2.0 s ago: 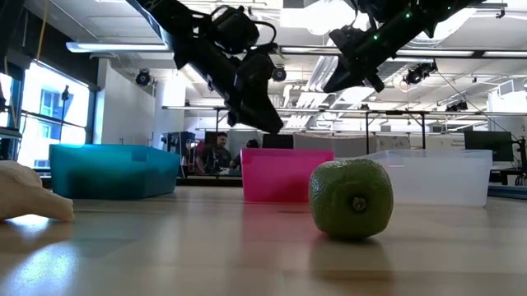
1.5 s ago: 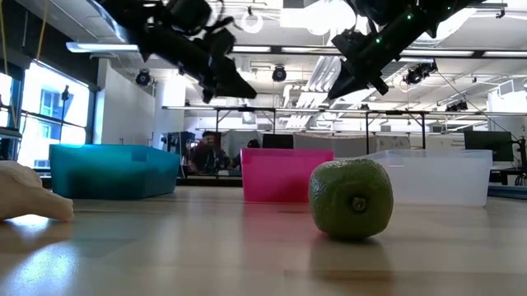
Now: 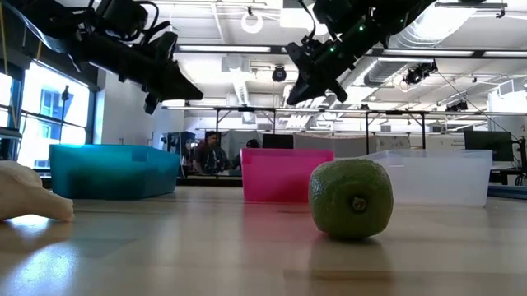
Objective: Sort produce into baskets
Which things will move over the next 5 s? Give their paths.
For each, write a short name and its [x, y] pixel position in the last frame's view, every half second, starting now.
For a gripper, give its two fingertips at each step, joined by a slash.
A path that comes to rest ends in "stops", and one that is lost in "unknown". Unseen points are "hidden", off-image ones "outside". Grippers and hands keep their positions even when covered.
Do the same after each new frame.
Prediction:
pink plastic bin: [287, 175] [290, 171] [292, 166] [292, 166] [290, 170] [287, 175] [287, 175] [287, 175] [287, 175] [286, 175] [281, 175]
robot's left gripper: [204, 97]/[204, 97] [203, 102]/[203, 102] [202, 103]/[202, 103] [202, 104]/[202, 104] [202, 103]/[202, 103] [202, 103]/[202, 103] [199, 109]/[199, 109] [197, 109]/[197, 109] [214, 125]/[214, 125] [227, 156]/[227, 156] [226, 158]/[226, 158]
robot's right gripper: [287, 104]/[287, 104] [287, 157]/[297, 160] [282, 178]/[294, 181] [284, 184]/[291, 185] [287, 153]/[292, 155] [295, 122]/[301, 126] [289, 153]/[298, 158] [283, 127]/[300, 137] [335, 141]/[337, 141] [339, 160]/[339, 160] [330, 156]/[330, 156]

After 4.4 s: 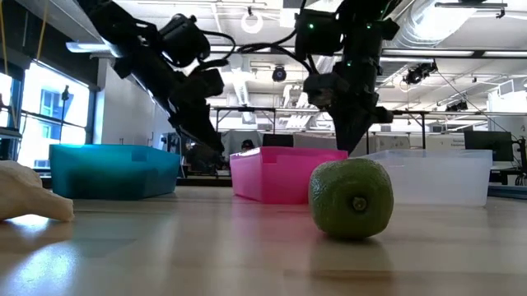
robot's left gripper: [222, 153]/[222, 153] [227, 157]/[227, 157] [224, 136]/[224, 136] [226, 89]/[226, 89] [223, 82]/[223, 82] [210, 49]/[210, 49] [169, 5]/[169, 5] outside outside [44, 60]/outside [83, 166]/[27, 160]
robot's right gripper: [342, 159]/[342, 159] [330, 156]/[330, 156] [310, 146]/[310, 146] [302, 90]/[302, 90] [297, 95]/[297, 95] [326, 76]/[326, 76] [325, 67]/[325, 67] [330, 64]/[330, 64] [334, 74]/[334, 74] [338, 81]/[338, 81] [338, 80]/[338, 80]

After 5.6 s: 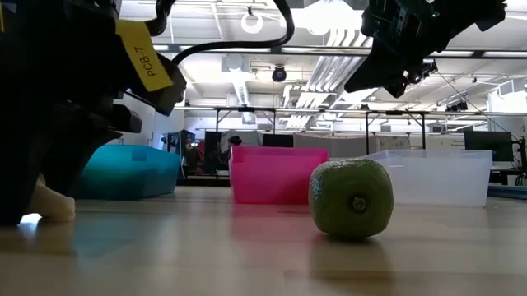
ginger root: [30, 195] [134, 156] [238, 117] hidden hidden hidden hidden hidden hidden hidden hidden
robot's left gripper: [33, 222]/outside [109, 184]/[103, 184] [274, 100]/[277, 96] [283, 145]/[287, 143] [269, 163]/[280, 158] [275, 133]/[284, 127] [305, 96]/[306, 96] [334, 68]/[334, 68] [318, 64]/[318, 64] [293, 74]/[293, 74] [214, 54]/[214, 54]
robot's right gripper: [345, 90]/[345, 90] [346, 91]/[346, 91] [345, 92]/[345, 92] [351, 101]/[351, 101] [347, 106]/[347, 106] [355, 121]/[358, 123] [372, 142]/[383, 143] [371, 168]/[376, 165] [378, 187]/[382, 184] [389, 189]/[392, 188] [361, 152]/[369, 154]

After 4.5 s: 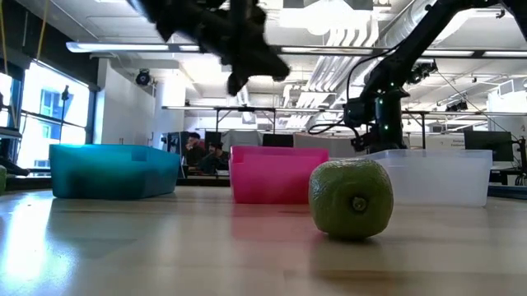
robot's left gripper: [293, 74]/[293, 74] [214, 54]/[214, 54] [200, 53]/[200, 53] [199, 53]/[199, 53] [199, 51]/[199, 51] [199, 53]/[199, 53] [195, 51]/[195, 51] [178, 83]/[178, 83] [169, 114]/[169, 114] [171, 117]/[171, 117] [169, 111]/[169, 111]
robot's right gripper: [389, 189]/[392, 188] [361, 152]/[369, 154] [362, 139]/[377, 141] [370, 161]/[386, 160] [374, 181]/[392, 180] [372, 187]/[398, 185] [374, 154]/[398, 154] [341, 82]/[349, 87] [316, 12]/[339, 31] [299, 133]/[395, 146] [308, 212]/[384, 217]

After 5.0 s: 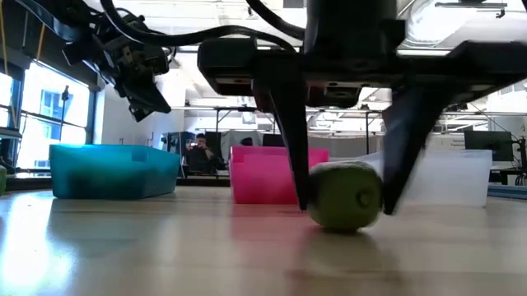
green lime: [344, 196] [318, 106] [372, 113] [383, 158] hidden hidden hidden hidden hidden hidden hidden
robot's left gripper: [169, 111]/[169, 111] [172, 109]/[172, 109] [185, 99]/[185, 99] [190, 100]/[190, 100] [190, 102]/[190, 102] [183, 108]/[183, 108] [176, 129]/[176, 129] [173, 155]/[164, 155] [169, 168]/[155, 169] [164, 176]/[151, 177] [161, 177]/[155, 177]
robot's right gripper: [308, 212]/[384, 217] [309, 118]/[337, 121] [374, 118]/[385, 117] [380, 161]/[392, 163] [368, 166]/[386, 169] [361, 165]/[386, 169] [352, 130]/[357, 131] [354, 109]/[357, 110] stops

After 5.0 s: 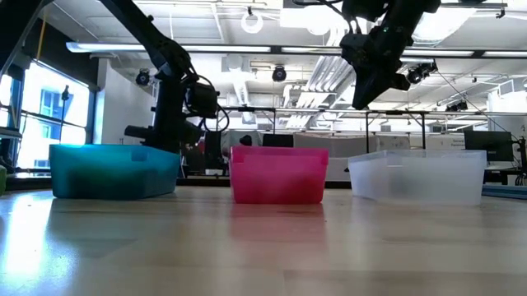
green lime: hidden hidden [190, 160] [224, 130] [293, 93] [353, 95] [401, 117] [417, 140] [425, 164] [425, 184] [422, 188]
robot's left gripper: [161, 177]/[155, 177] [164, 169]/[162, 169] [184, 153]/[184, 153] [215, 132]/[215, 132] [292, 73]/[292, 73] [359, 79]/[359, 79] [398, 108]/[398, 108] [422, 131]/[422, 131] [426, 149]/[426, 149] [426, 150]/[426, 152] [414, 138]/[414, 139]
robot's right gripper: [354, 109]/[357, 110] [355, 109]/[357, 110] [351, 99]/[353, 101] [360, 82]/[362, 84] [377, 75]/[379, 77] [383, 77]/[385, 78] [387, 80]/[389, 81] stops

